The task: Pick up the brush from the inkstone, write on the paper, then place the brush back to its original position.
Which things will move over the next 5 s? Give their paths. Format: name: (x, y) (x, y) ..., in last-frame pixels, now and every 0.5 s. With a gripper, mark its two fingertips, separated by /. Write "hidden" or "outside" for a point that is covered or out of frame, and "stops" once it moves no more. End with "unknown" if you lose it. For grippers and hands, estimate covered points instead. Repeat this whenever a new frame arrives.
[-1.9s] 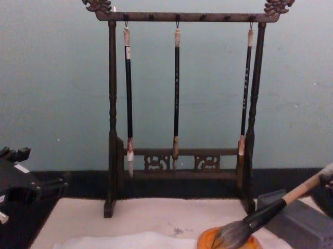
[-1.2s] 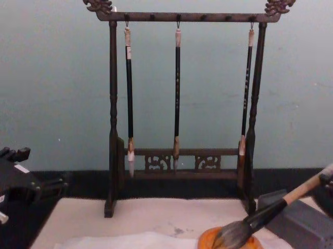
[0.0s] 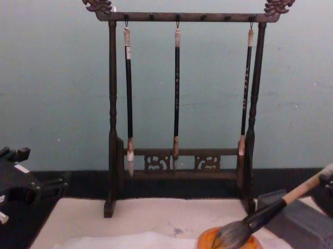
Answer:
robot's right gripper: (322, 176)/outside (322, 176)/outside (324, 176)/outside (329, 176)/outside (330, 177)/outside (325, 173)/outside (312, 164)/outside (302, 160)/(322, 189) (299, 160)/(320, 191) (299, 162)/(321, 193) (299, 159)/(320, 190)

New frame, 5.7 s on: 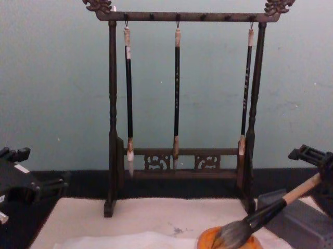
large calligraphy brush: (270, 212) (270, 212) (270, 212) (270, 212) (270, 212) (270, 212) (270, 212) (273, 212) (276, 213) (275, 204) (267, 180)
robot's right gripper: (295, 154)/(316, 184) (293, 159)/(314, 188) (297, 154)/(315, 186) (296, 149)/(311, 183) (295, 152)/(310, 186) (295, 152)/(310, 185) (296, 157)/(307, 180) (301, 165)/(305, 173) (304, 169)/(305, 170) (304, 164)/(304, 165) (298, 127)/(299, 128)

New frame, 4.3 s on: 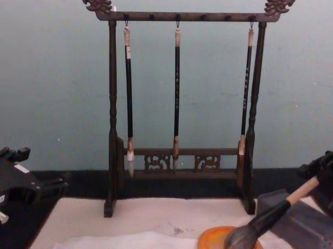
large calligraphy brush: (276, 213) (272, 190) (260, 165) (248, 155) (221, 152) (193, 164) (166, 176) (139, 188) (135, 197) (137, 204) (143, 208)
robot's right gripper: (304, 169)/(305, 170) (301, 146)/(302, 147) (286, 102)/(287, 103) (255, 76)/(256, 77) (217, 66)/(218, 66) (169, 65)/(170, 65) (137, 76)/(138, 75) (120, 94)/(122, 93) (114, 103)/(115, 103) (114, 114)/(115, 113) (118, 115)/(119, 115)

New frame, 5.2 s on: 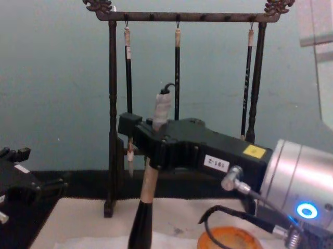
large calligraphy brush: (146, 210) (156, 212) (163, 191) (184, 153) (213, 158) (241, 164) (260, 171) (268, 181) (272, 189) (272, 195) (274, 196)
robot's right gripper: (123, 118)/(124, 117) (133, 120)/(134, 120) (145, 91)/(146, 91) (185, 55)/(186, 55) (222, 76)/(223, 77) (262, 98)/(262, 99) (286, 115)/(287, 116) (294, 130)/(295, 131) (298, 139)/(299, 140) (297, 149)/(297, 150) (301, 152)/(301, 154)

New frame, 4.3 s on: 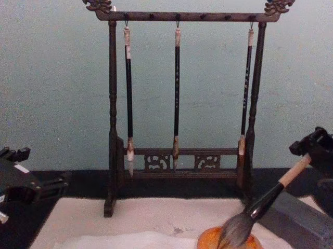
large calligraphy brush: (272, 195) (274, 196) (276, 197) (277, 200) (279, 203) (279, 207) (280, 209) stops
robot's right gripper: (297, 146)/(298, 147) (298, 152)/(298, 153) (305, 151)/(305, 152) (311, 154)/(312, 155) (313, 160)/(313, 161) (315, 164)/(315, 166) (317, 167)/(318, 169) (316, 165)/(318, 169) (311, 157)/(320, 177) (307, 149)/(324, 184) (310, 152)/(327, 189)

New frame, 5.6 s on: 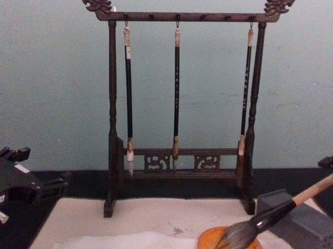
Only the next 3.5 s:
robot's right gripper: (326, 163)/outside (321, 153)/outside (277, 147)/(314, 155) (257, 170)/(300, 154) stops

